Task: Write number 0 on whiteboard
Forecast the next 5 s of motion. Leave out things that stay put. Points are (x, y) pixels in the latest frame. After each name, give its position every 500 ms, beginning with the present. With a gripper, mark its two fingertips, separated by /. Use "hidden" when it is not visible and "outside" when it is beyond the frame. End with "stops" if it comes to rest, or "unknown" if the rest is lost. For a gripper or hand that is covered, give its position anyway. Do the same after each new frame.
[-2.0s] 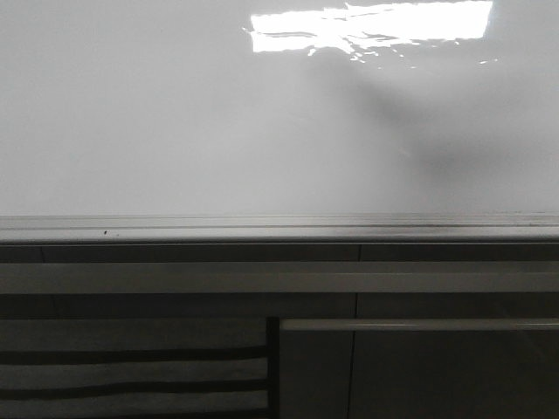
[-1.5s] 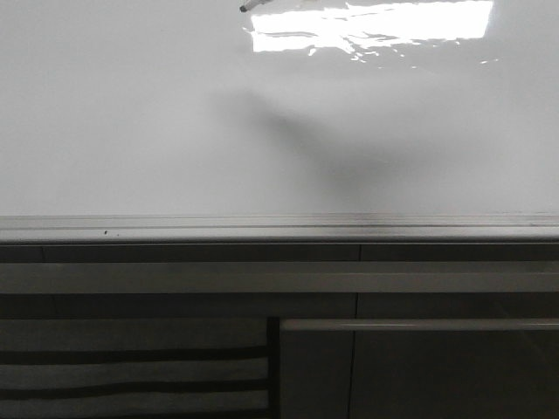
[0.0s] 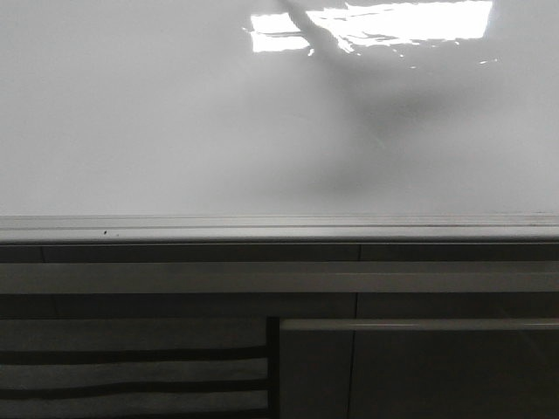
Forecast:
white marker with taped red magnet: hidden hidden hidden (351, 92) (411, 78) (451, 52) (450, 37) (434, 19) (412, 8) hidden hidden
right gripper: outside outside outside (369, 65)/(397, 76) (427, 39)/(456, 45) (459, 6)/(486, 9) outside outside outside outside outside

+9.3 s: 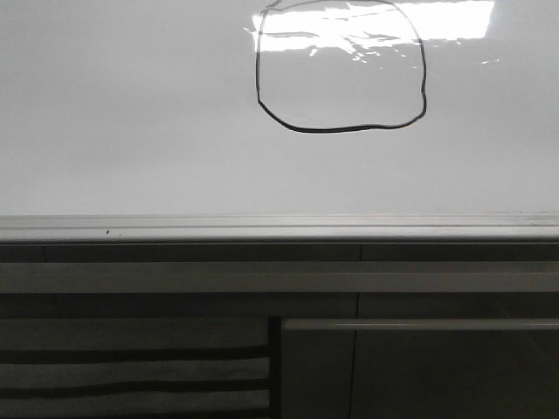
white marker with taped red magnet: hidden hidden hidden hidden hidden hidden hidden hidden (136, 7) (146, 19) (155, 30)

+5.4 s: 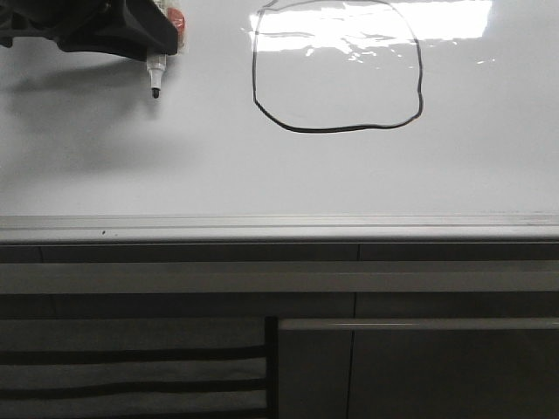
left gripper: (175, 44)/(152, 52) (184, 37)/(143, 52) (201, 10)/(123, 42) outside outside outside outside outside outside outside outside

